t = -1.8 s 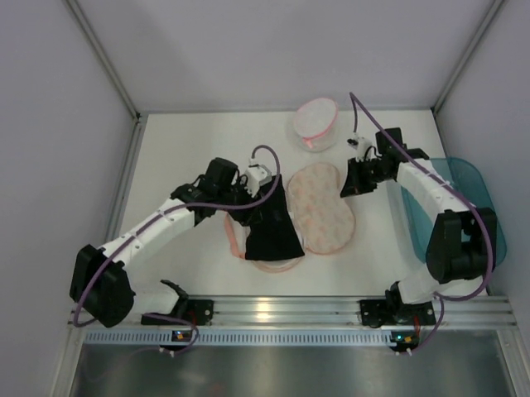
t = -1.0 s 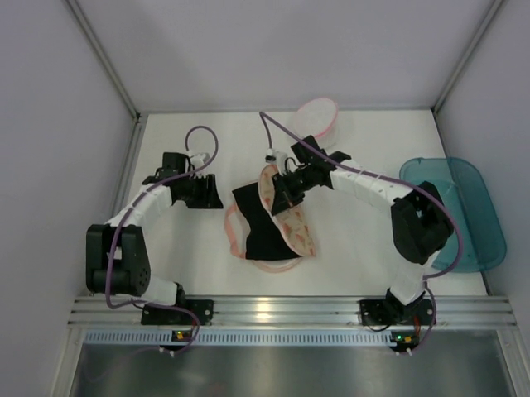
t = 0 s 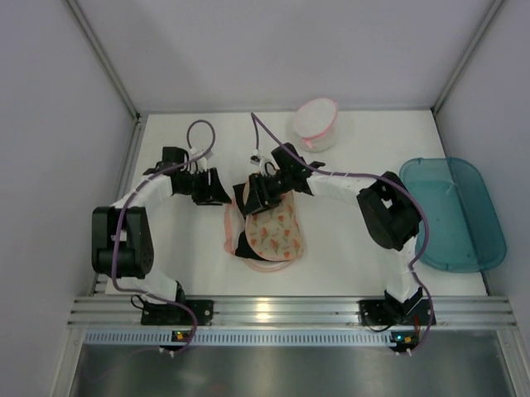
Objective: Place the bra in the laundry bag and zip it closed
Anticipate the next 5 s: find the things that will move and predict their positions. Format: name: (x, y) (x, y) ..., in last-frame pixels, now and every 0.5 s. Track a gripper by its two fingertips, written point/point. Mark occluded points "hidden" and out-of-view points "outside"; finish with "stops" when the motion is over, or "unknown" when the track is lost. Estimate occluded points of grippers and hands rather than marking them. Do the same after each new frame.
peach floral laundry bag: (268, 220) (268, 220) (266, 220) (258, 218) (255, 218) (251, 217) (248, 214) (246, 214) stops
black bra: (265, 220) (265, 220) (263, 220) (254, 219) (251, 218) (248, 215) (244, 213) stops
robot's left gripper: (223, 203)/(232, 201) (244, 212)/(252, 212) (249, 217)/(250, 217) (238, 215)/(238, 215) (237, 220)/(237, 220) (229, 212)/(235, 213) (264, 221)/(262, 238) (295, 252)/(284, 265) (280, 252)/(269, 263) (278, 248)/(269, 258) (274, 248)/(267, 256)
robot's right gripper: (243, 215)/(251, 214) (288, 180)/(296, 179) (289, 169)/(295, 168) (290, 168)/(292, 167) (267, 197)/(267, 197) (254, 224)/(254, 224) (250, 222)/(250, 222) stops

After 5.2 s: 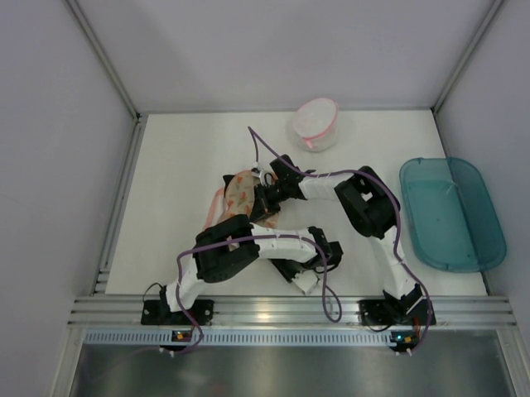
peach floral laundry bag: (243, 213) (243, 214) (247, 213) (253, 211) (254, 211) (248, 214) (246, 219) (247, 225) (245, 228) (241, 226) (235, 210)
black bra: (240, 213) (240, 214) (244, 213) (251, 211) (252, 211) (246, 216) (244, 223) (244, 230) (242, 233) (239, 230) (232, 213)
robot's left gripper: (271, 249)/(265, 255) (269, 254)/(269, 254) (271, 260)/(271, 260) (273, 260)/(273, 260) (276, 258)/(276, 258) (275, 261)/(275, 261) (278, 273)/(278, 273) (285, 266)/(285, 266) (294, 259)/(293, 259) (302, 217)/(293, 249) (240, 196)/(255, 224)
robot's right gripper: (250, 223)/(250, 223) (249, 224)/(249, 224) (249, 221)/(257, 220) (283, 227)/(292, 228) (282, 241)/(286, 242) (284, 231)/(284, 231) (280, 213)/(283, 213) (286, 233)/(295, 235) (287, 241)/(287, 241) (280, 237)/(281, 237) (272, 220)/(272, 220)

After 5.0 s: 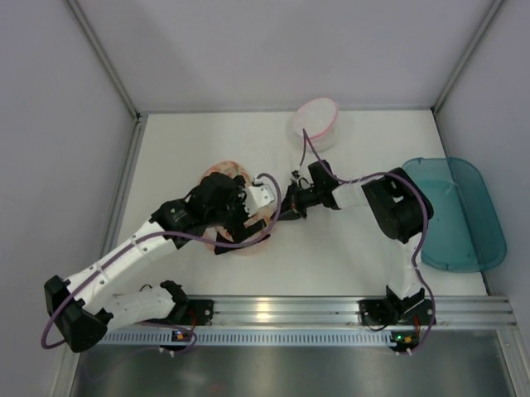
peach floral laundry bag: (234, 208) (233, 204) (232, 203) (234, 202) (237, 200) (237, 201) (239, 199) (241, 197) (240, 196) (237, 192) (235, 188)
black bra: (232, 211) (229, 207) (229, 207) (230, 205) (233, 204) (232, 205) (233, 205) (234, 203) (234, 201) (232, 197) (231, 192)
robot's left gripper: (242, 201)/(255, 229) (251, 217)/(259, 245) (254, 210)/(262, 237) (245, 210)/(254, 237) (243, 202)/(254, 229) (229, 209)/(234, 214) (213, 208)/(216, 207) (218, 222)/(220, 221) (227, 225)/(227, 224) (233, 236)/(234, 235) (232, 229)/(233, 228)
robot's right gripper: (271, 219)/(271, 219) (269, 219)/(269, 219) (267, 221)/(268, 221) (267, 224)/(267, 224) (264, 229)/(264, 229) (264, 229)/(264, 229) (270, 221)/(270, 221) (272, 219)/(272, 219) (270, 218)/(270, 218) (266, 216)/(266, 216) (259, 211)/(259, 211)

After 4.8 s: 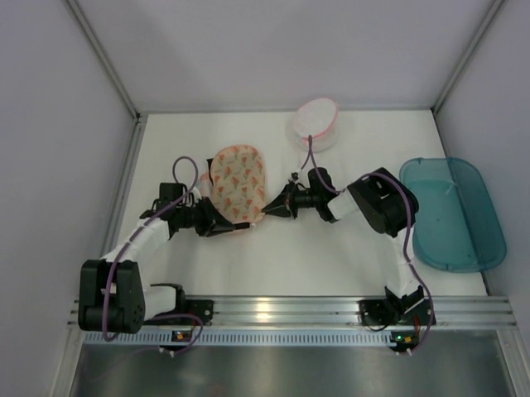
robot's left gripper: (233, 228)/(234, 226) (233, 222)/(234, 220) (238, 218)/(238, 217) (247, 220)/(248, 218) (242, 218)/(246, 213) (232, 214)/(237, 212) (244, 216)/(244, 228) (245, 244)/(235, 254) (252, 239)/(242, 247) (253, 232)/(248, 235) (246, 237)/(246, 237)
robot's right gripper: (262, 212)/(262, 212) (257, 212)/(257, 212) (254, 215)/(254, 215) (253, 216)/(253, 216) (254, 218)/(254, 218) (256, 220)/(256, 220) stops

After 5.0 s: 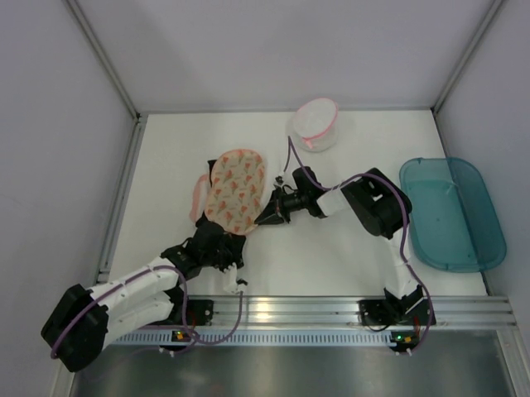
peach floral laundry bag: (231, 194) (225, 198) (223, 191) (224, 194) (225, 197) (227, 200) stops
black bra: (226, 197) (221, 203) (218, 196) (218, 200) (219, 203) (220, 207) stops
robot's left gripper: (244, 239)/(244, 239) (237, 245)/(237, 245) (253, 226)/(253, 226) (262, 225)/(262, 225) (256, 230)/(256, 230) (264, 227)/(264, 227) (269, 224)/(269, 224) (255, 188)/(258, 218) (241, 206)/(246, 234) (242, 202)/(247, 229) (242, 197)/(246, 224)
robot's right gripper: (256, 223)/(256, 223) (260, 218)/(261, 219) (260, 210)/(270, 221) (255, 218)/(256, 219) (261, 215)/(261, 216) (265, 212)/(273, 223) (266, 219)/(267, 221) (265, 219)/(265, 219) (266, 222)/(266, 222) stops

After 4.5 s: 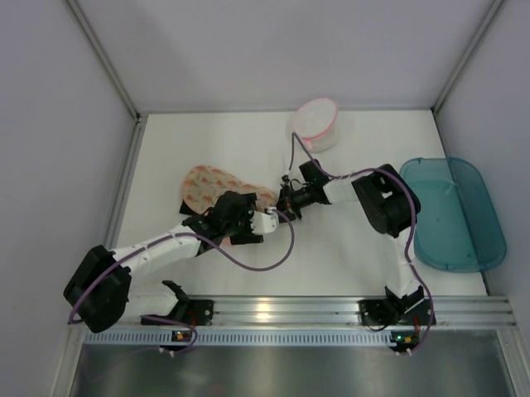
robot's left gripper: (242, 202)/(247, 229) (243, 196)/(247, 224) (250, 197)/(253, 222) (252, 199)/(252, 225) (249, 236)/(245, 249) (261, 210)/(261, 218) (263, 229)/(265, 232) (259, 223)/(263, 225) (259, 225)/(263, 226) (261, 228)/(263, 229) (262, 228)/(262, 228)

